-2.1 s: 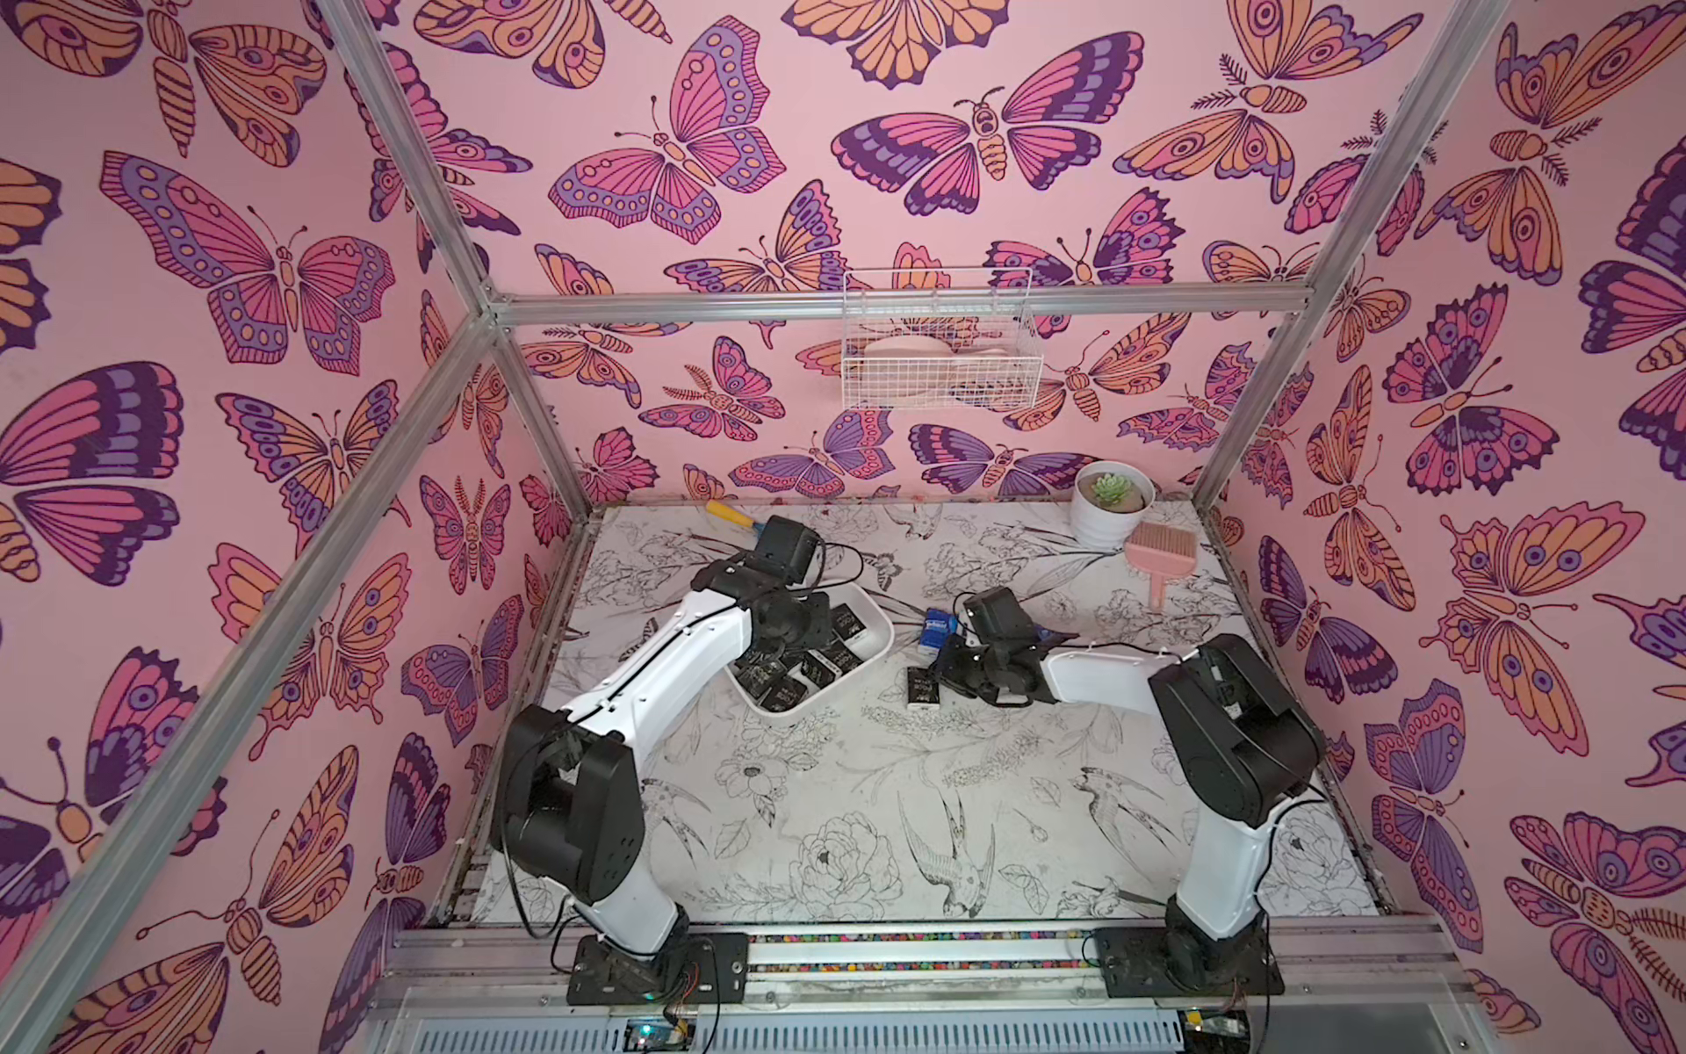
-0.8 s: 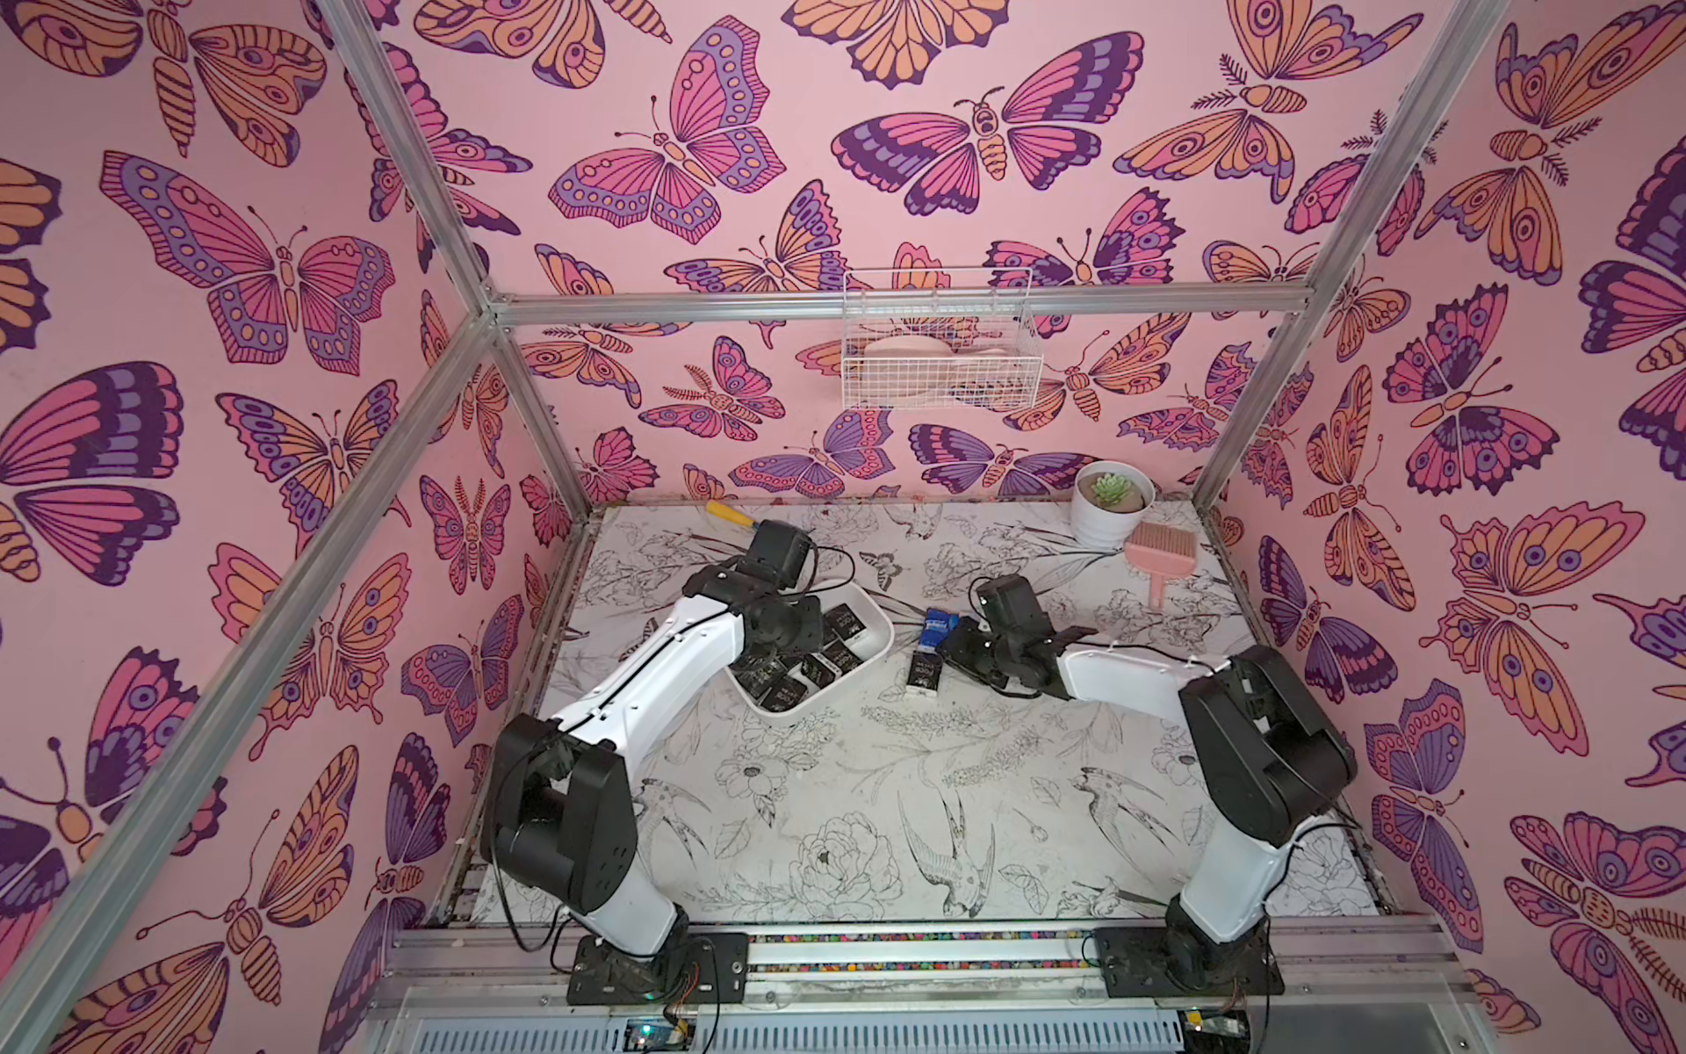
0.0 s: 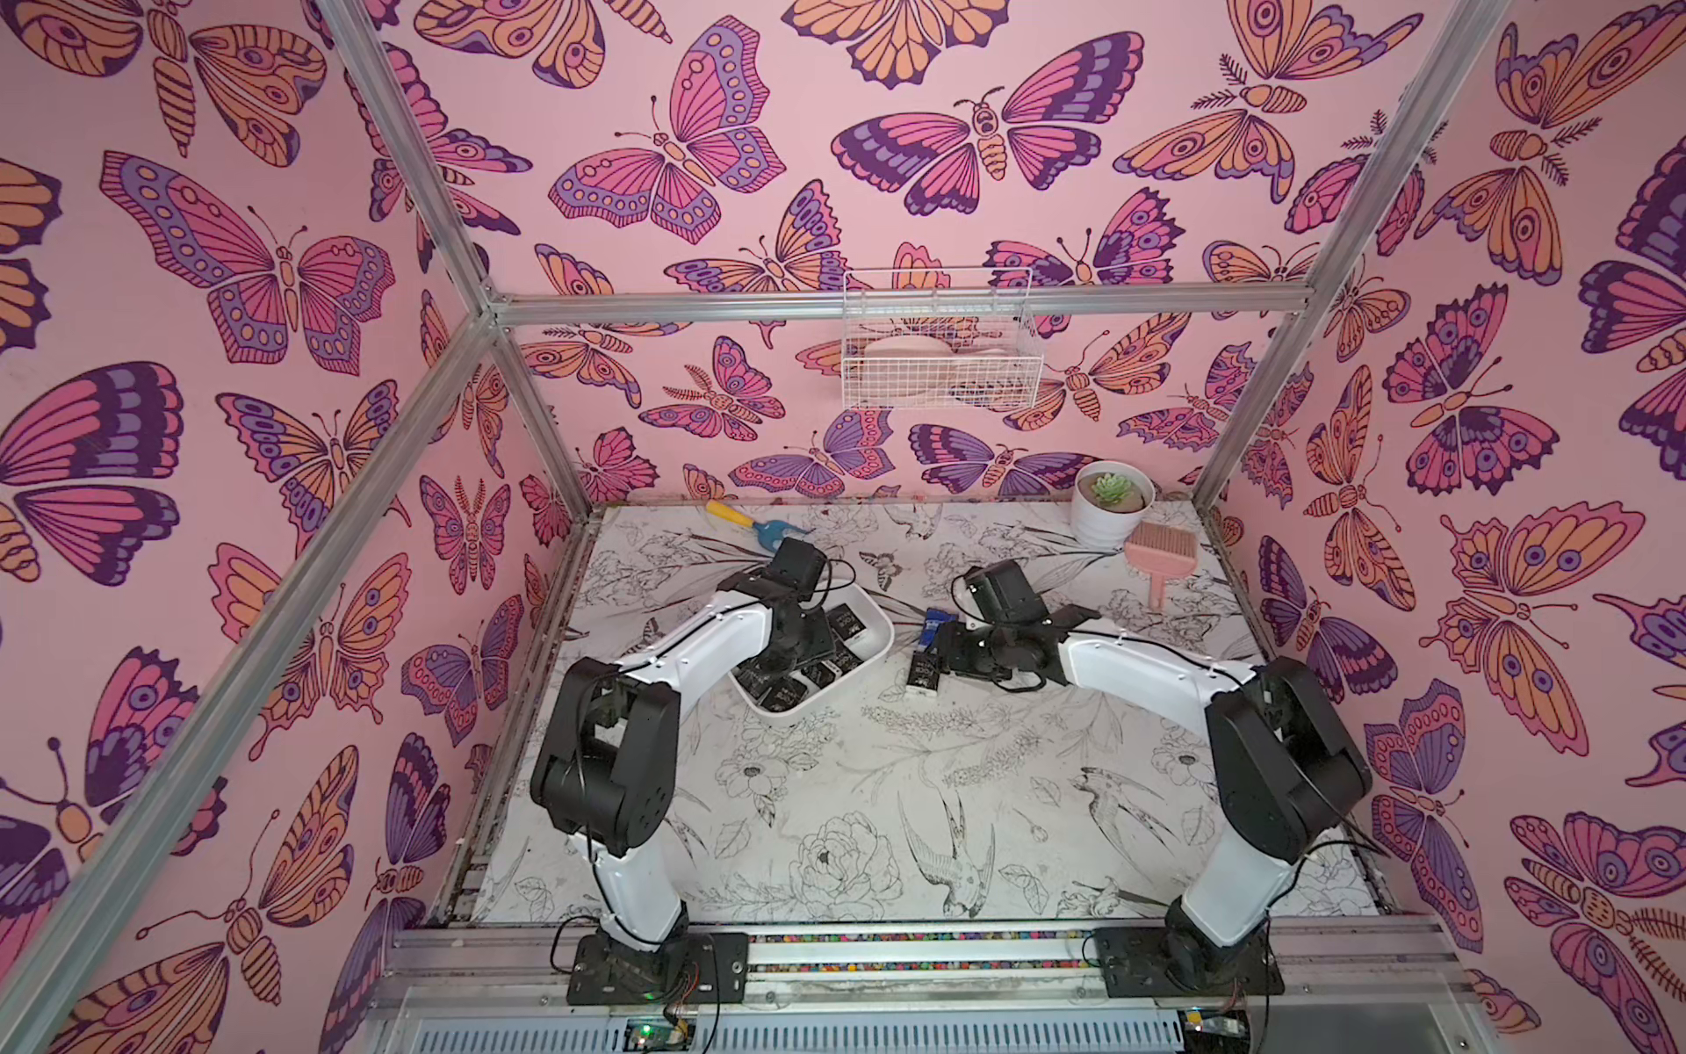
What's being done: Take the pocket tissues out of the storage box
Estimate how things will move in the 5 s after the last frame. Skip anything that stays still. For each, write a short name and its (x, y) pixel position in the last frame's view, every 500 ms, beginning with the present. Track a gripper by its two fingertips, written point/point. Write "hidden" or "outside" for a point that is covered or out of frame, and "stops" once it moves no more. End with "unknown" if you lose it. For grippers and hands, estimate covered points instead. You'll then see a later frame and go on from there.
black pocket tissue pack: (835, 653) (835, 653) (841, 650) (884, 660) (972, 733) (962, 736) (948, 730) (955, 728) (969, 717) (969, 704) (971, 702)
left gripper: (804, 664)/(830, 643) (817, 664)/(842, 645) (831, 661)/(853, 642) (876, 670)/(899, 653) (962, 725)/(980, 719) (943, 707)/(962, 697) (877, 656)/(901, 638) (850, 653)/(875, 635) (837, 651)/(863, 632) stops
right gripper: (935, 648)/(940, 667) (933, 648)/(939, 667) (939, 649)/(945, 667) (974, 659)/(978, 678) (1009, 701)/(1009, 719) (995, 707)/(995, 725) (962, 711)/(967, 730) (971, 709)/(974, 728) (987, 697)/(991, 716) (980, 680)/(991, 698) (983, 683)/(992, 704)

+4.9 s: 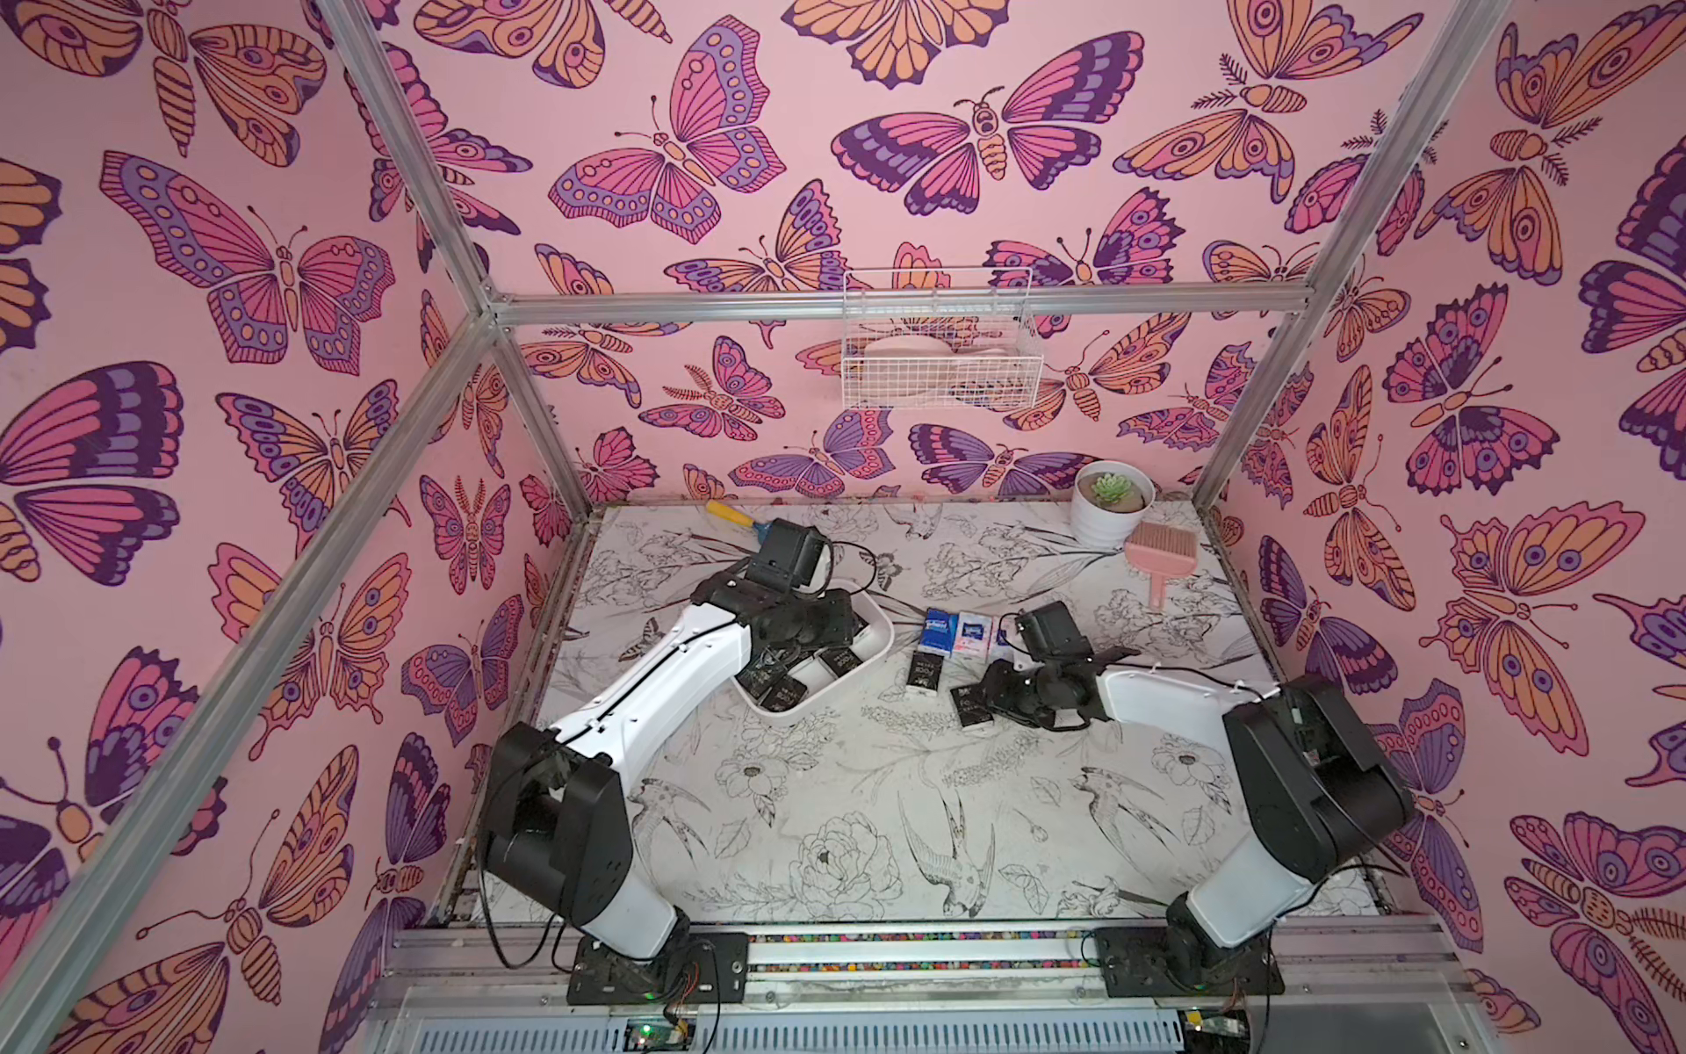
left gripper: (830, 651)/(856, 630) (828, 651)/(854, 630) (827, 651)/(853, 630) (825, 651)/(851, 630) (816, 657)/(843, 636) (806, 664)/(833, 643) (782, 680)/(806, 667) (751, 669)/(772, 659) stops
right gripper: (983, 682)/(993, 704) (983, 685)/(989, 704) (983, 679)/(986, 697) (976, 671)/(979, 689) stops

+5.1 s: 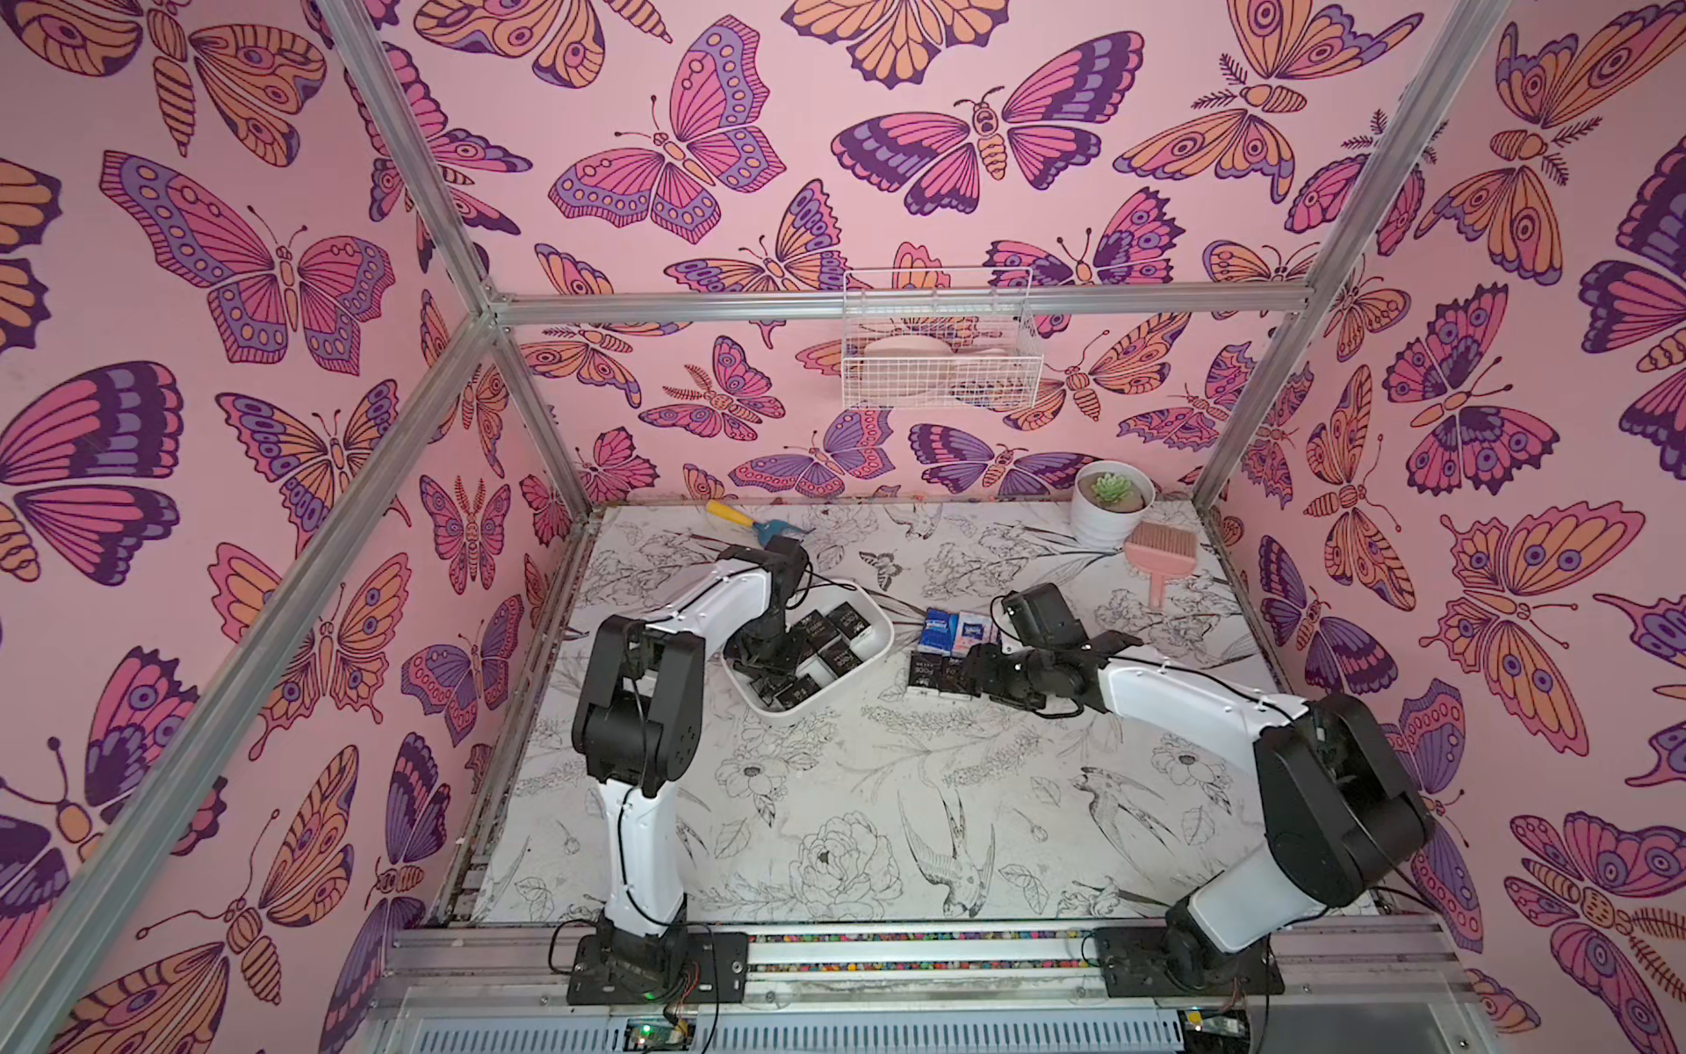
black pocket tissue pack: (767, 677) (775, 663) (823, 655) (923, 723) (927, 730) (928, 727) (930, 727) (991, 746) (998, 709) (988, 685) (988, 682)
left gripper: (753, 677)/(780, 667) (762, 667)/(789, 653) (813, 666)/(840, 647) (915, 736)/(936, 715) (919, 743)/(940, 719) (857, 703)/(880, 683) (825, 693)/(848, 672) (804, 690)/(827, 669) stops
right gripper: (962, 667)/(967, 685) (964, 667)/(969, 685) (975, 672)/(981, 690) (973, 696)/(979, 714) (951, 709)/(959, 727) (946, 713)/(951, 734) (946, 717)/(951, 735) (1004, 733)/(1009, 754) (1012, 696)/(1014, 717) (1001, 676)/(1006, 695) (1003, 672)/(1006, 691)

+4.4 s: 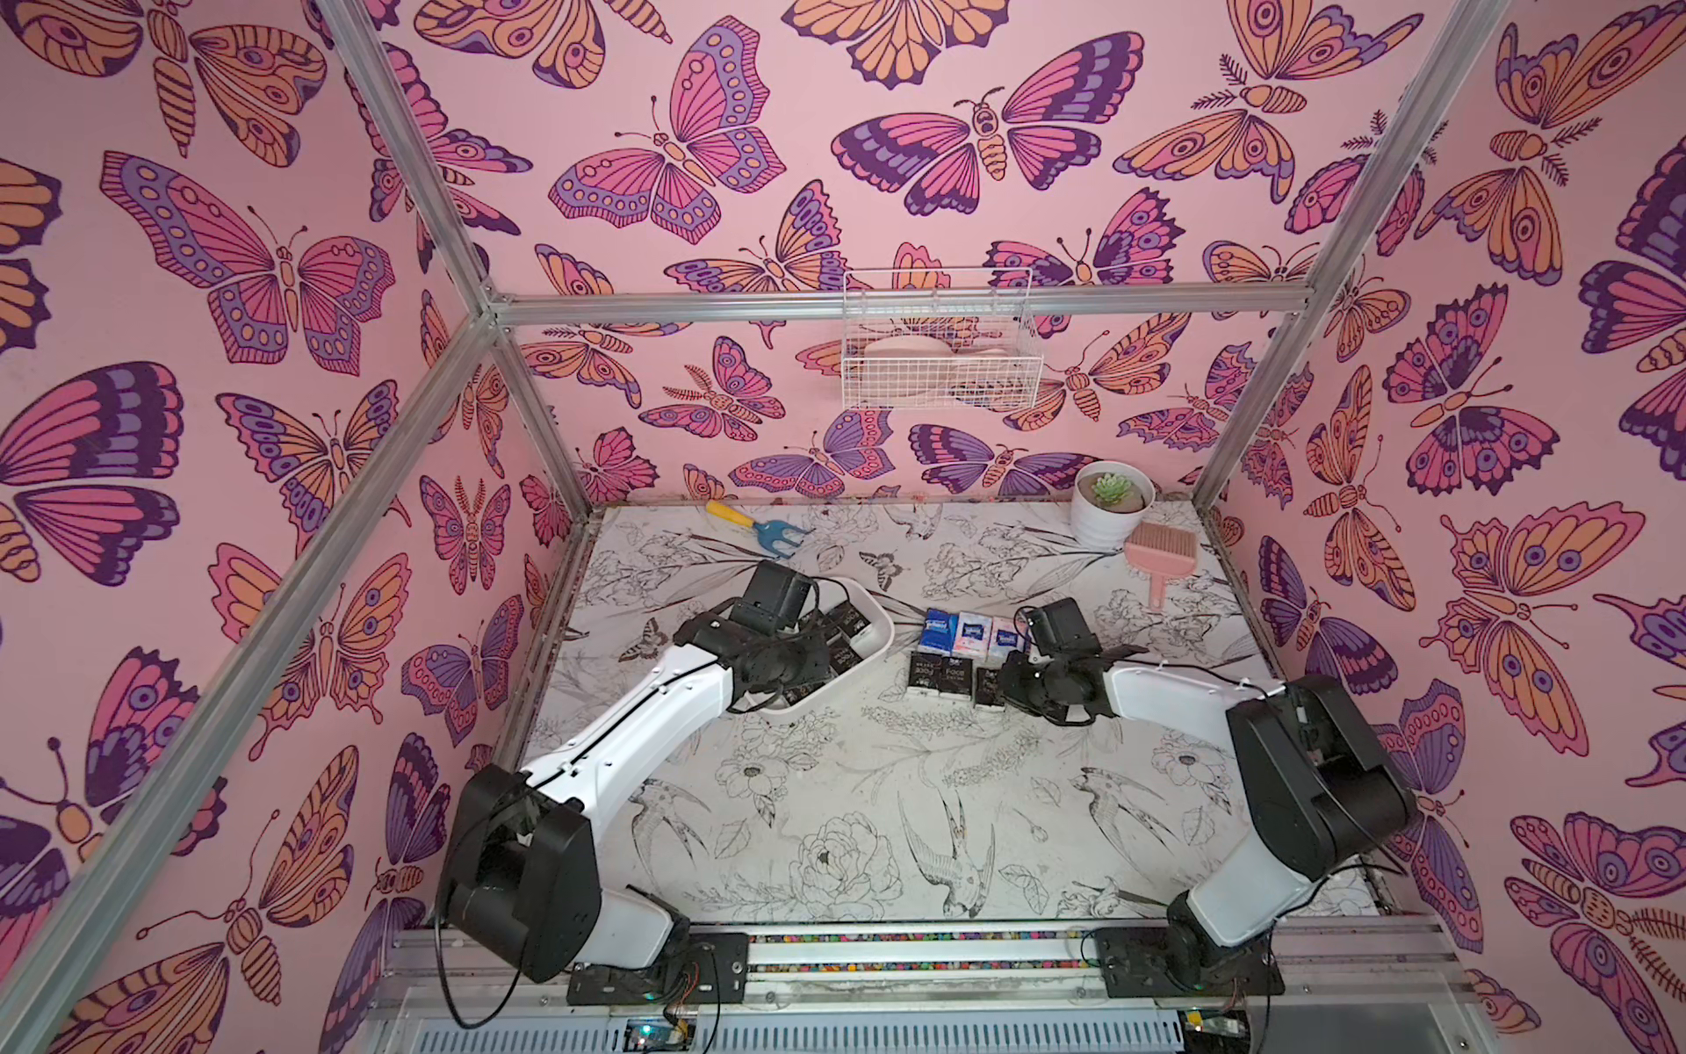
black pocket tissue pack: hidden hidden hidden hidden (759, 659) (767, 659) (775, 653) (859, 674) (926, 743) stops
left gripper: (804, 690)/(827, 669) (800, 690)/(823, 669) (796, 690)/(819, 669) (775, 682)/(802, 664) (767, 677)/(793, 664) (767, 672)/(790, 656) (772, 667)/(796, 651) (851, 687)/(878, 669) (916, 751)/(943, 733) (900, 711)/(926, 695) (841, 679)/(865, 660)
right gripper: (1001, 677)/(1006, 696) (1002, 673)/(1006, 692) (1004, 669)/(1006, 688) (1003, 661)/(1008, 680) (1001, 661)/(1006, 680) (998, 661)/(1004, 680) (998, 661)/(1004, 680) (1003, 671)/(1008, 690) (1005, 683)/(1010, 701) (975, 701)/(983, 720) (924, 723)/(943, 744)

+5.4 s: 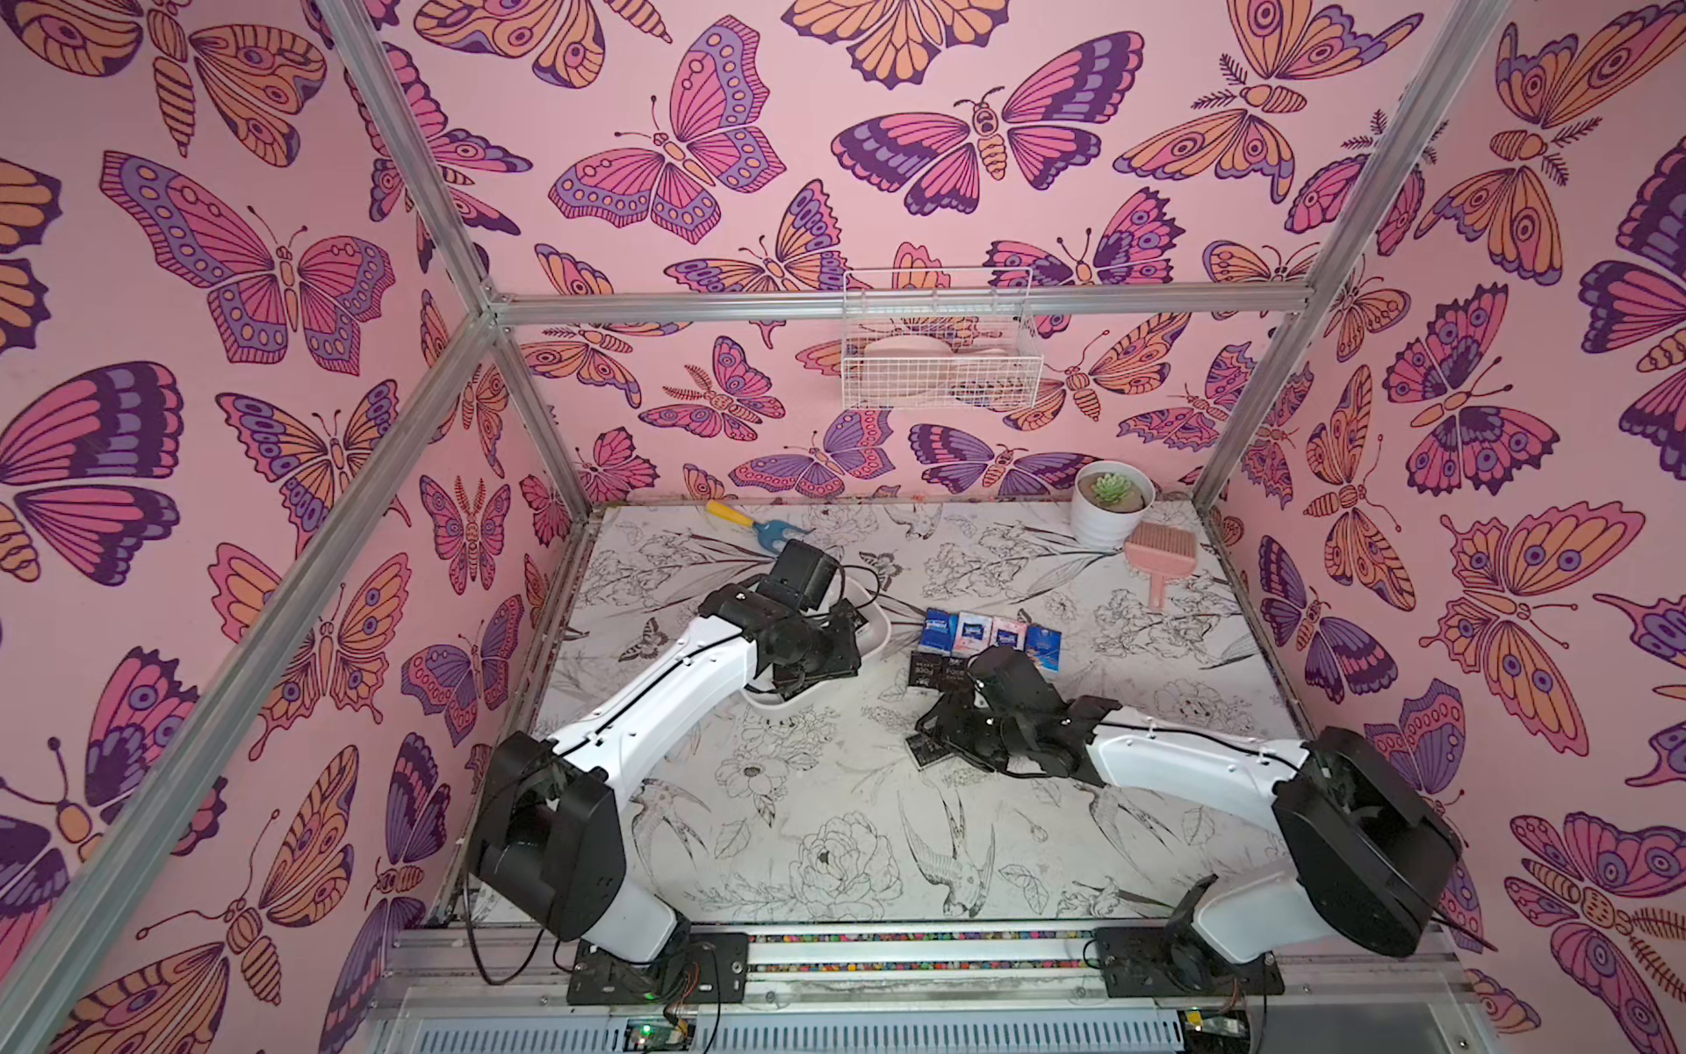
black pocket tissue pack: (930, 743) (930, 743) (930, 743) (925, 740) (924, 738) (981, 730) (1034, 719) (1026, 707) (1021, 691) stops
left gripper: (835, 677)/(859, 656) (830, 675)/(853, 653) (828, 675)/(852, 653) (826, 676)/(849, 655) (823, 677)/(848, 656) (817, 677)/(844, 655) (811, 677)/(840, 653) (809, 676)/(838, 653) (804, 675)/(833, 651) (793, 669)/(821, 646) (780, 659)/(806, 640)
right gripper: (922, 725)/(940, 746) (917, 738)/(935, 759) (921, 736)/(937, 755) (928, 730)/(939, 750) (937, 727)/(944, 748) (998, 719)/(1002, 740) (1050, 707)/(1052, 729) (1040, 695)/(1043, 715) (1034, 680)/(1039, 699) (1033, 665)/(1038, 684) (1033, 656)/(1038, 675)

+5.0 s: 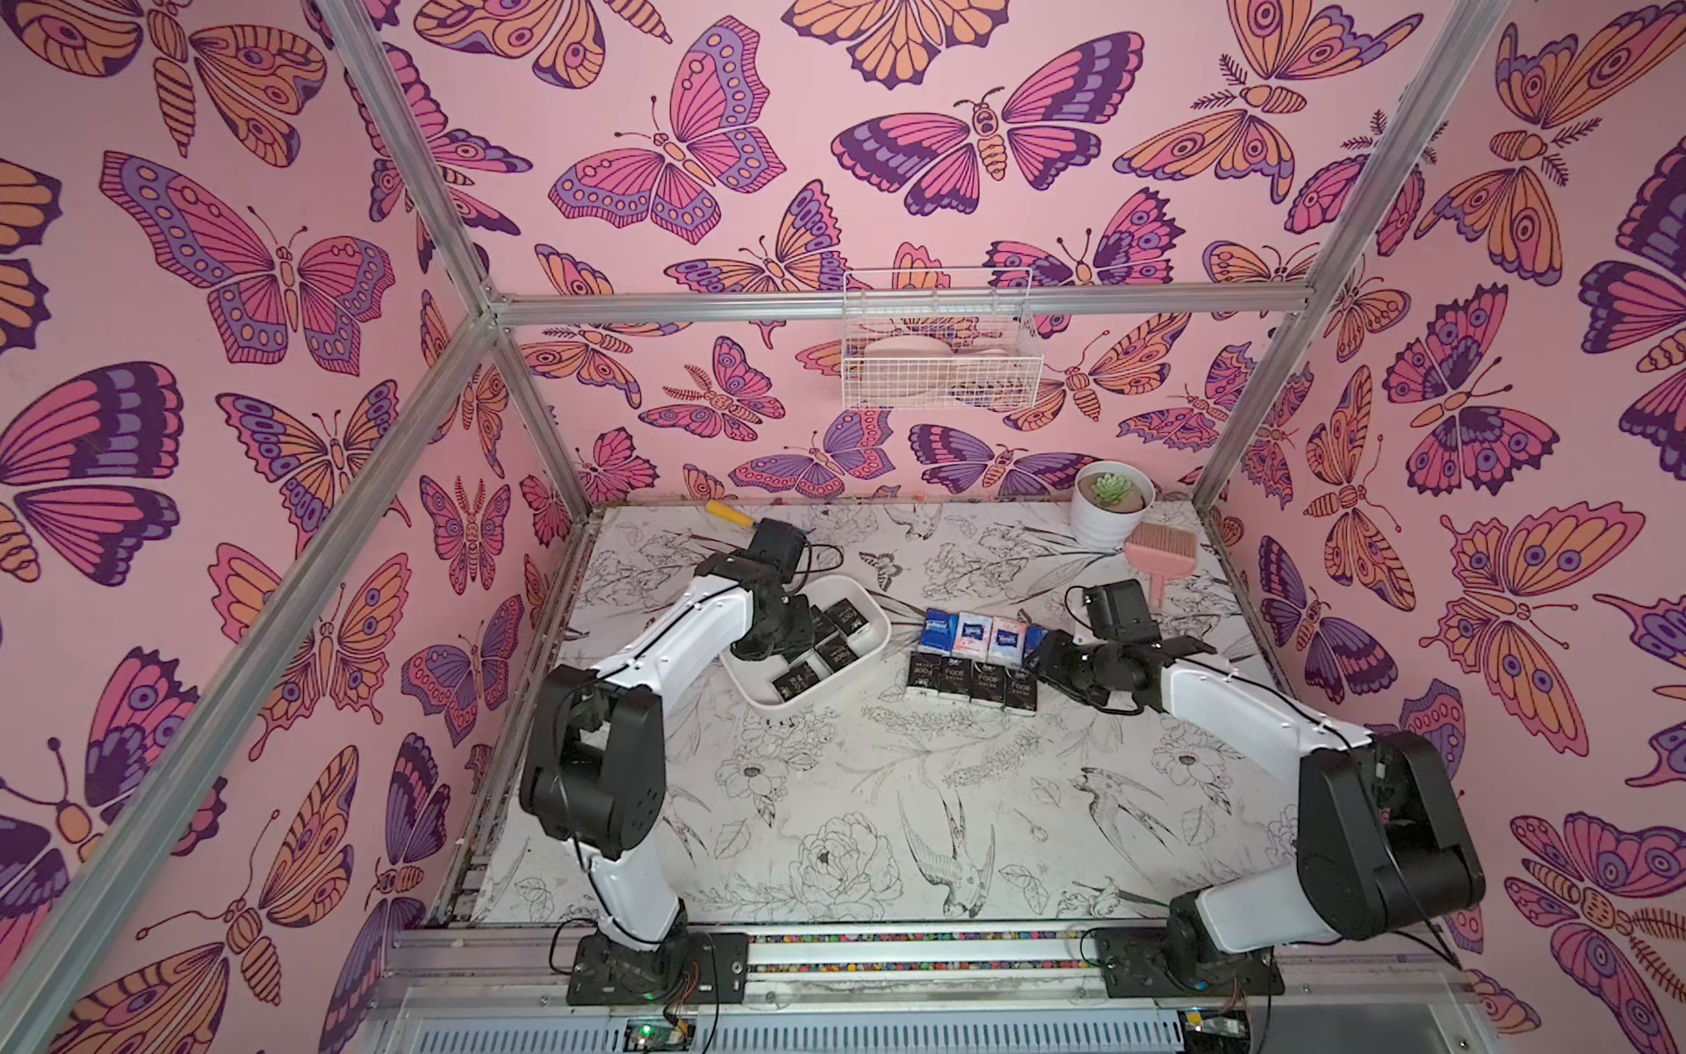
black pocket tissue pack: (788, 643) (788, 643) (788, 643) (826, 650) (865, 657) (892, 673) (903, 702) (913, 731) (920, 742) (922, 728) (921, 718)
left gripper: (780, 659)/(806, 640) (777, 656)/(801, 638) (777, 656)/(798, 638) (817, 664)/(836, 643) (856, 672)/(873, 648) (875, 681)/(892, 656) (864, 692)/(882, 671) (853, 702)/(873, 685) (842, 710)/(864, 694) stops
right gripper: (1033, 656)/(1038, 675) (1030, 664)/(1035, 682) (1027, 664)/(1033, 682) (1027, 667)/(1033, 686) (1027, 670)/(1033, 689) (1016, 680)/(1021, 698) (986, 700)/(991, 719) (956, 720)/(961, 739) (939, 728)/(944, 747) (940, 717)/(945, 736) (939, 708)/(944, 726)

